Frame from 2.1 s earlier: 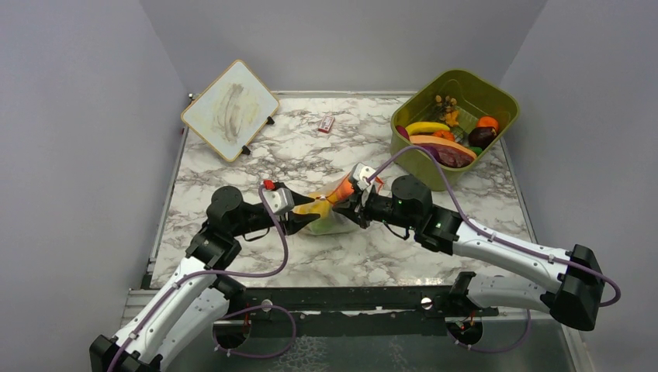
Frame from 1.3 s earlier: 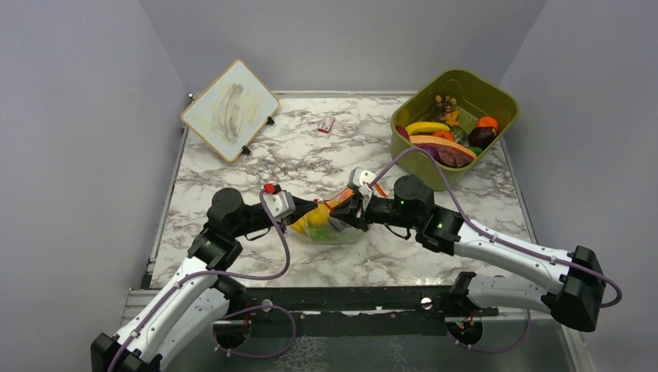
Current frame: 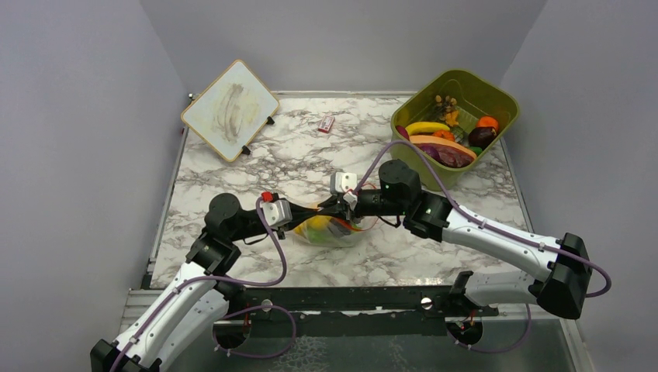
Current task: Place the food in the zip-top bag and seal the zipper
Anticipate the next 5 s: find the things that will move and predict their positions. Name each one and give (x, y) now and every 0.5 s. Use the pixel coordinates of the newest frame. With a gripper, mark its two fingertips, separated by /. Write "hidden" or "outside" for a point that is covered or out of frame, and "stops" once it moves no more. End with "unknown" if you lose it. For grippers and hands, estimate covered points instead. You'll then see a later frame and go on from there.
clear zip-top bag of toy food with red zipper: (329, 224) (327, 226) (327, 227) (325, 229) (325, 229) (326, 229) (332, 218) (333, 212) (342, 212) (335, 209) (314, 219)
robot's left gripper: (318, 211)/(318, 211) (316, 211)/(316, 211) (313, 202)/(316, 210) (321, 206)/(323, 215) (321, 211)/(321, 212) (311, 190)/(311, 190) (301, 182)/(302, 182) (295, 176)/(295, 177) (296, 173)/(296, 173) (288, 169)/(288, 169) (274, 173)/(275, 173)
robot's right gripper: (317, 211)/(317, 209) (323, 213)/(324, 211) (327, 215)/(327, 212) (325, 218)/(325, 216) (326, 216)/(326, 213) (337, 207)/(338, 204) (354, 205)/(355, 202) (372, 202)/(373, 199) (396, 200)/(397, 198) (383, 211)/(384, 208) (356, 230)/(356, 228)

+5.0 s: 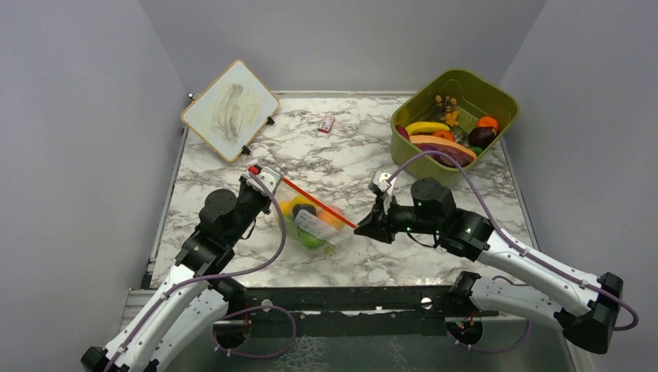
clear zip-top bag of toy food with red zipper: (314, 219) (315, 214) (319, 212) (318, 216) (308, 235) (306, 255) (306, 258) (315, 238) (329, 207) stops
robot's left gripper: (275, 173)/(275, 173) (270, 162)/(283, 170) (267, 155)/(292, 169) (268, 158)/(298, 175) (265, 159)/(297, 173) (269, 197)/(298, 196) (265, 200)/(293, 199) (265, 190)/(294, 194) (267, 180)/(297, 186) (265, 175)/(296, 182) (264, 169)/(293, 178)
robot's right gripper: (355, 230)/(356, 228) (360, 213)/(361, 211) (368, 199)/(374, 196) (366, 185)/(393, 169) (374, 191)/(399, 173) (348, 225)/(362, 217) (324, 224)/(339, 215) (328, 195)/(329, 194) (338, 166)/(342, 162) (357, 162)/(377, 146) (381, 183)/(403, 171)

